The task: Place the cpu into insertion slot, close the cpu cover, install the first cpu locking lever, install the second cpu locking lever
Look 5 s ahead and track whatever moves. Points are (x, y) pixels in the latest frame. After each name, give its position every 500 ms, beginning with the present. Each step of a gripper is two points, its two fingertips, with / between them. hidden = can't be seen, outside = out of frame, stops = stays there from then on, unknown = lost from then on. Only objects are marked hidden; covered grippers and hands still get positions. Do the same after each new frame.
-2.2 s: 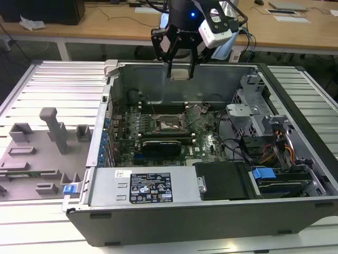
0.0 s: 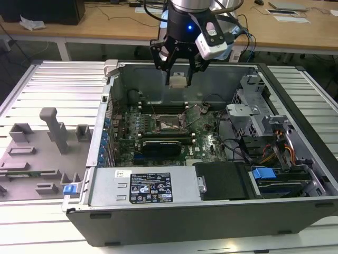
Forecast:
square silver CPU: (178, 82) (177, 85) (176, 88) (175, 92) (175, 94) (174, 97) (174, 100) (175, 102) (175, 104) (175, 106) (175, 108)
gripper: (186, 84)/(169, 83) (185, 86)/(168, 85) (184, 90)/(167, 89) (183, 93)/(166, 93) (182, 97)/(166, 96) (183, 99)/(166, 98) (183, 102)/(167, 99) (183, 104)/(167, 100) (183, 107)/(168, 102) (183, 110)/(169, 103) (183, 112)/(170, 105)

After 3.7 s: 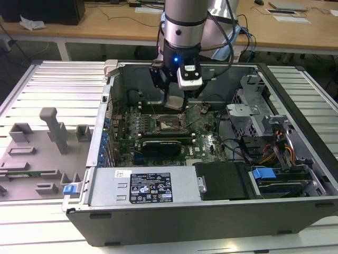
square silver CPU: (175, 103) (175, 105) (175, 107) (175, 109) (175, 111) (175, 112) (175, 114) (176, 114) stops
gripper: (183, 105)/(168, 101) (183, 108)/(169, 103) (183, 111)/(170, 104) (183, 113)/(171, 105) (183, 115)/(172, 106) (183, 118)/(173, 108) (182, 119)/(174, 109) (182, 121)/(175, 110) (181, 122)/(176, 111) stops

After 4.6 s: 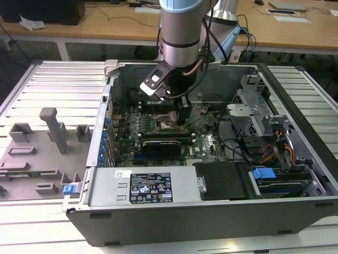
square silver CPU: (177, 116) (176, 117) (175, 117) (174, 118) (173, 118) (171, 119) (170, 119) stops
gripper: (181, 123)/(177, 112) (180, 124)/(178, 112) (177, 123)/(176, 112) (175, 124)/(174, 113) (173, 125)/(172, 114) (172, 125)/(170, 114) (171, 125)/(170, 114) (170, 126)/(169, 115) stops

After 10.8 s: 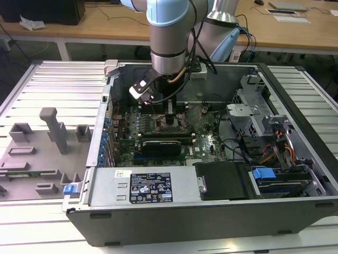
gripper: (170, 122)/(170, 122) (169, 122)/(169, 122) (169, 122)/(169, 122) (169, 123)/(169, 122) (169, 122)/(169, 122) (169, 121)/(169, 120) (170, 117)/(170, 117) (170, 113)/(170, 113) (170, 108)/(170, 108) stops

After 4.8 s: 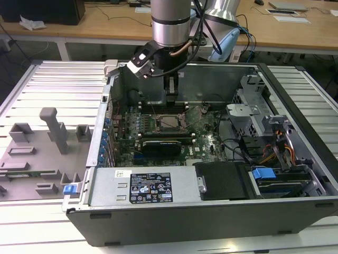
gripper: (171, 106)/(171, 106) (171, 106)/(171, 106) (171, 106)/(171, 106) (183, 106)/(183, 106) (192, 106)/(192, 106) (200, 106)/(200, 106) (206, 107)/(206, 107) (207, 108)/(207, 108) (207, 109)/(207, 108) (207, 110)/(207, 110) (206, 113)/(206, 113)

